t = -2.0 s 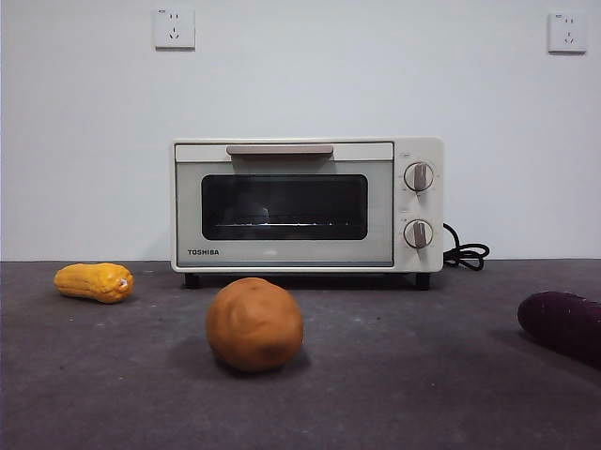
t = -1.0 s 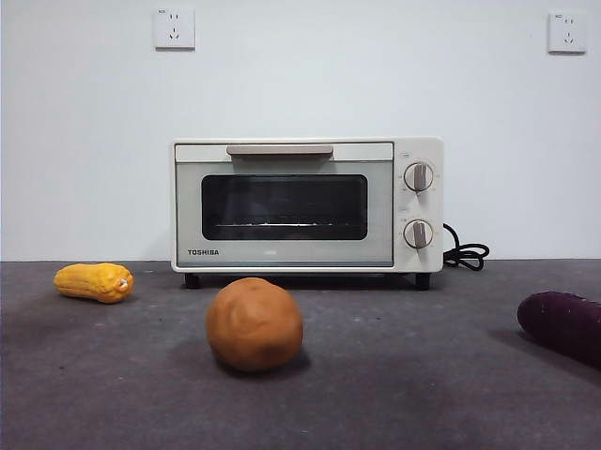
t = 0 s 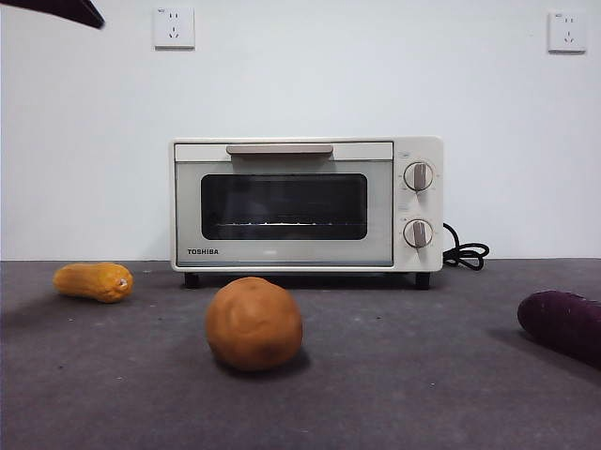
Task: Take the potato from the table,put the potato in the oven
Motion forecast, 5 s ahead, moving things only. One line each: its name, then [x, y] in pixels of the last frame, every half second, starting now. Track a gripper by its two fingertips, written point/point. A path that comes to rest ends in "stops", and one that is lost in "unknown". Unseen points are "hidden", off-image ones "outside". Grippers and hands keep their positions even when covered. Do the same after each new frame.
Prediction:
oven door with glass window: [285, 204] [285, 204] [285, 204] [285, 204] [285, 204] [284, 204] [282, 205] [281, 206] [280, 220] [276, 257] [275, 269]
left gripper: [100, 27]/[103, 22] [158, 69]/[161, 65] [215, 100]/[218, 96] [239, 122]/[242, 118] [251, 139]/[254, 137] [250, 146]/[254, 143] [243, 150]/[248, 147] [239, 157]/[244, 154] [230, 186]/[236, 183] [209, 263]/[216, 261] [203, 281]/[211, 280]

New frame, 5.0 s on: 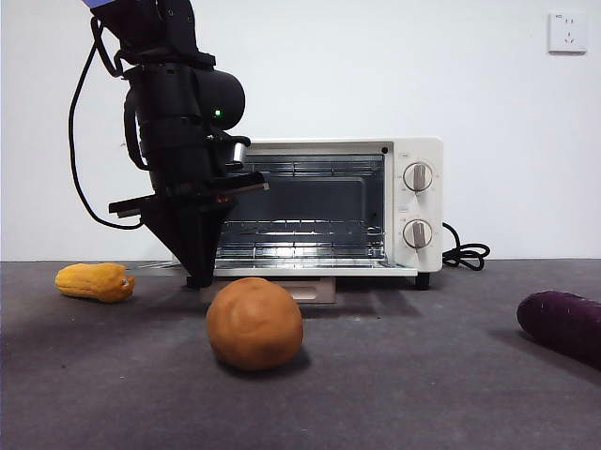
brown potato: [254, 324] [254, 324] [254, 324] [254, 324] [254, 324] [254, 324] [258, 326] [226, 184] [291, 127] [289, 184] [291, 201]
left gripper: [202, 286]/[209, 285] [238, 171]/[243, 168] outside outside outside outside outside outside outside outside outside
right gripper: outside outside outside [305, 42]/[389, 122] [209, 224]/[311, 246] [200, 284]/[305, 290] [209, 328]/[304, 316] [182, 185]/[266, 189] [260, 130]/[317, 136] [262, 186]/[314, 192] [267, 202]/[314, 208]

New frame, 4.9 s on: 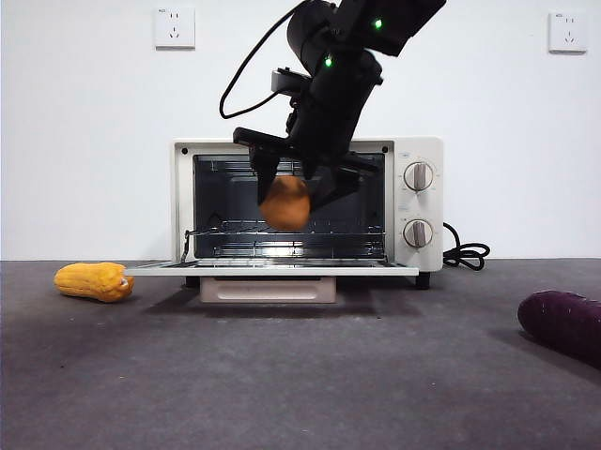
brown potato: [285, 203] [306, 196] [301, 205] [294, 208] [293, 208] [293, 208] [293, 208] [294, 207] [294, 200] stops
oven door with glass window: [275, 269] [275, 269] [275, 269] [275, 269] [275, 269] [275, 269] [275, 269] [276, 263] [278, 238] [279, 220] [281, 208]
left gripper: outside outside outside outside [59, 35]/[69, 30] [93, 169]/[100, 165] [106, 284]/[112, 280] [131, 287]/[135, 282] [146, 247]/[149, 243] [161, 211]/[164, 208] [173, 180]/[175, 177]
right gripper: [260, 204]/[309, 210] [282, 197]/[328, 205] [273, 205]/[329, 216] [278, 208]/[337, 216] [277, 34]/[355, 48] outside outside outside outside outside outside

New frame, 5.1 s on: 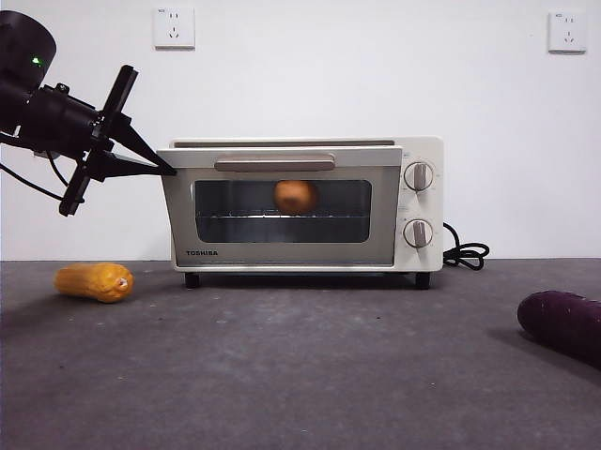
left gripper: [174, 174]/[177, 172] [167, 162]/[169, 159] [176, 129]/[178, 126] [164, 53]/[166, 50] outside outside outside outside outside outside outside

